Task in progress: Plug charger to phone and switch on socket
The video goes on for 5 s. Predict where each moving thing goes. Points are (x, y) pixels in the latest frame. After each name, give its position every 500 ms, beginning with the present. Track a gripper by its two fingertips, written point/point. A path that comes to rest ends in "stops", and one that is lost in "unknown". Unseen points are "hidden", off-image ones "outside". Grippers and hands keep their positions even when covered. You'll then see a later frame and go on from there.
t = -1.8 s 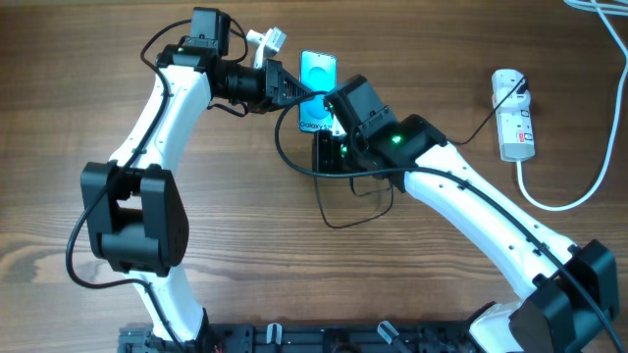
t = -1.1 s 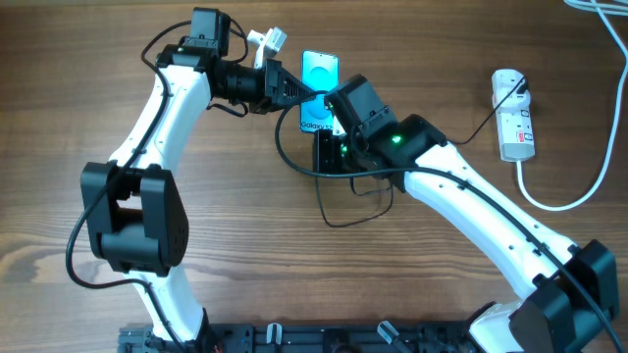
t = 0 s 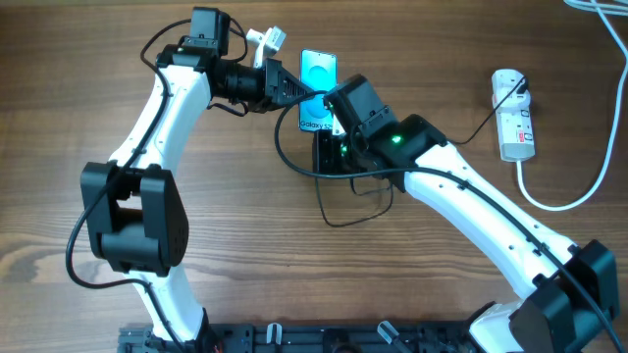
robot's right gripper: (316, 156)/(317, 156) (316, 155)/(316, 155) (315, 154)/(316, 154) (318, 155)/(319, 155) (316, 153)/(317, 153) (316, 152)/(316, 152) (316, 152)/(317, 152) (316, 150)/(317, 150) (316, 149)/(316, 149) (312, 143)/(312, 143) (306, 134)/(320, 134)

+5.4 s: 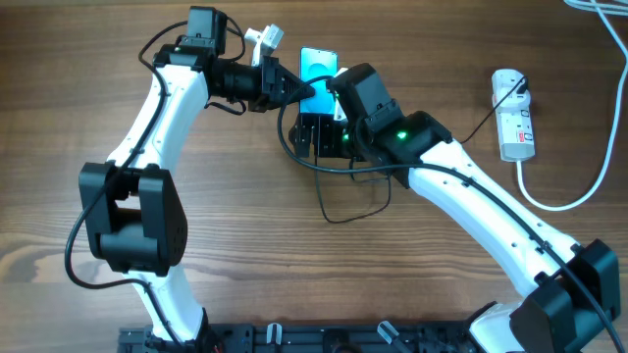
blue-screen Galaxy phone: (318, 89) (302, 97) (313, 132) (308, 137) (303, 141) stops
black charger cable: (390, 182) (383, 182) (394, 190) (394, 192) (395, 193) (403, 194) (416, 196) (413, 194) (411, 194) stops
robot's left gripper: (312, 92)/(313, 92) (298, 101)/(298, 101) (309, 135)/(310, 135) (299, 140)/(306, 138) (275, 147)/(305, 140) (203, 79)/(253, 69) stops
robot's right gripper: (292, 135)/(337, 136) (298, 146)/(344, 148) (307, 159)/(354, 165) (306, 160)/(352, 166) (318, 169)/(366, 176) (483, 106)/(524, 138) (556, 104)/(590, 143) (518, 86)/(556, 116) (575, 81)/(613, 122) (522, 100)/(555, 134) (553, 123)/(588, 160)

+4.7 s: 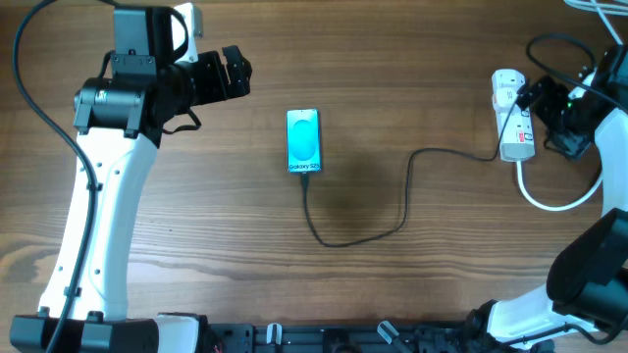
robot's right gripper: (521, 104)/(555, 138) (570, 117)/(603, 156) (558, 114)/(590, 150) (540, 120)/(571, 152) (534, 112)/(564, 144) (528, 112)/(557, 144) (527, 112)/(555, 145) (527, 112)/(555, 144) (525, 112)/(553, 144) (511, 123)/(542, 156) (547, 121)/(584, 163)

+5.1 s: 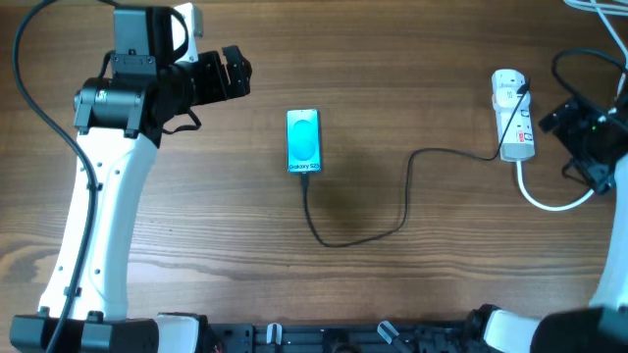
robot's right gripper: (549, 127)/(588, 170) (547, 166)/(588, 210) (519, 191)/(558, 232) (518, 191)/(557, 232) (518, 191)/(557, 232) (518, 191)/(557, 232) (516, 187)/(563, 220) (482, 185)/(533, 195) (441, 184)/(493, 171) (440, 198)/(493, 184) (439, 192)/(493, 176)

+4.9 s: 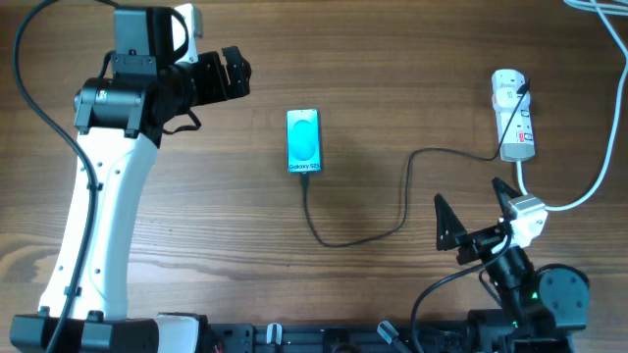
robot's left gripper: (198, 79)/(249, 69) (198, 79)/(249, 69) (198, 79)/(249, 69) (198, 79)/(249, 69) (198, 79)/(249, 69) (198, 79)/(249, 69) (198, 79)/(249, 69) (198, 79)/(249, 69) (187, 85)/(239, 74) (179, 129)/(233, 122) (176, 191)/(231, 197)
robot's right gripper: (438, 195)/(492, 179) (440, 186)/(494, 173) (448, 178)/(501, 171) (453, 179)/(506, 179) stops

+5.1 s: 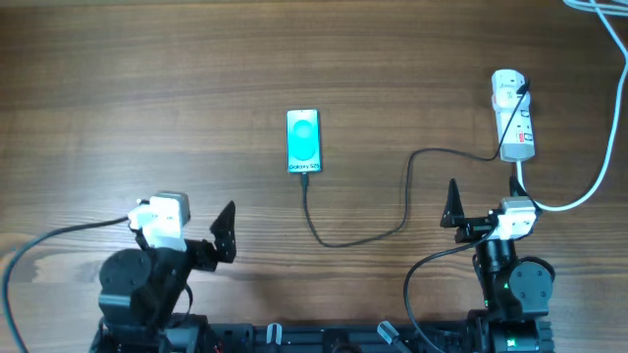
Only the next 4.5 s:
robot's left gripper: (177, 196)/(232, 203) (174, 190)/(229, 196) (176, 172)/(231, 184) (171, 171)/(228, 182) (173, 187)/(224, 188) stops

